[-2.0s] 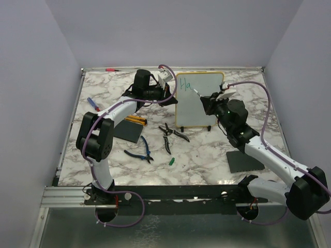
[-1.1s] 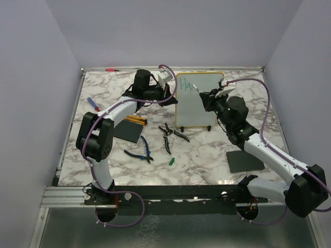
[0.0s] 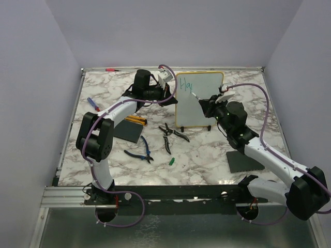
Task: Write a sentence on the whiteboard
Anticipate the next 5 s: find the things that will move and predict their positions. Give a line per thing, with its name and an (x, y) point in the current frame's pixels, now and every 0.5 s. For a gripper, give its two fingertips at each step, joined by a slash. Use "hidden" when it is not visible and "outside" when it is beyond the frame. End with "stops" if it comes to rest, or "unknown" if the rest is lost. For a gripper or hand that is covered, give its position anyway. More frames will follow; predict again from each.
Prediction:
white marker with green ink: (199, 100) (199, 95) (200, 91) (202, 91) (201, 93) (202, 92) (203, 93) (203, 96) (203, 98) (203, 91) (204, 91)
robot's right gripper: (201, 100)/(202, 99) (202, 91)/(203, 91) (203, 91)/(204, 91) (205, 90)/(206, 90) (202, 93)/(203, 93) (203, 93)/(204, 93) (205, 93)/(206, 93) (205, 99)/(206, 99) (206, 97)/(207, 97) (204, 92)/(205, 92) (207, 90)/(208, 90)

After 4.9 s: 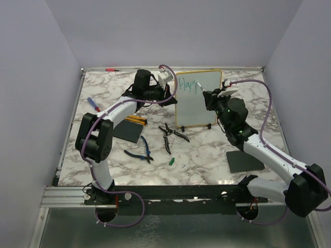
robot's right gripper: (206, 91)/(207, 91) (208, 91)/(209, 91) (205, 94)/(206, 94) (205, 94)/(206, 94) (208, 94)/(209, 94) (211, 93)/(212, 93) (209, 94)/(210, 94) (209, 99)/(210, 99) (210, 94)/(211, 94) (209, 93)/(209, 93) (213, 90)/(214, 90)

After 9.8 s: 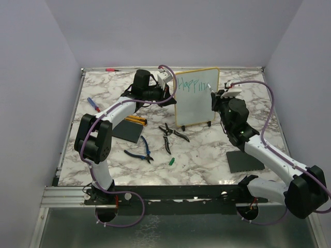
robot's right gripper: (213, 92)/(214, 92) (212, 95)/(213, 95) (214, 96)/(215, 96) (218, 94)/(219, 94) (218, 91)/(219, 91) (217, 90)/(218, 90) (215, 91)/(216, 91) (217, 93)/(218, 93) (217, 95)/(218, 95) (214, 98)/(215, 98) (220, 93)/(221, 93)

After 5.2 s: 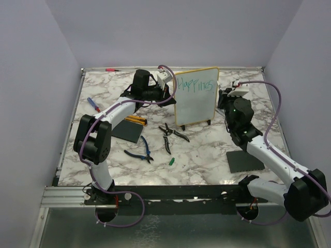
white marker with green ink: (220, 90) (220, 89) (218, 89) (218, 90) (219, 93) (218, 95) (217, 97) (216, 99) (202, 105) (191, 109) (190, 106)
robot's right gripper: (222, 90)/(223, 90) (222, 88)/(223, 88) (219, 88)/(220, 88) (218, 91)/(219, 91) (220, 93)/(221, 93) (218, 95)/(219, 95) (217, 97)/(218, 97) (220, 99)/(220, 99) (202, 105)/(203, 105) (190, 108)/(190, 108) (192, 105)/(192, 105)

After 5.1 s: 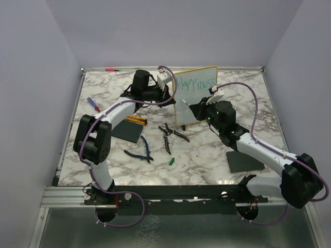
white marker with green ink: (189, 105) (188, 105) (189, 118) (187, 115) (185, 112) (189, 108) (191, 108) (191, 112) (191, 116) (192, 112) (190, 108)
robot's right gripper: (191, 105)/(192, 105) (190, 105)/(190, 104) (190, 117)/(191, 117) (189, 115)/(189, 115) (187, 111)/(187, 111) (191, 108)/(192, 108) (193, 108)/(193, 108) (191, 110)/(192, 110) (193, 117)/(194, 117) (193, 111)/(194, 111) (191, 107)/(192, 107)

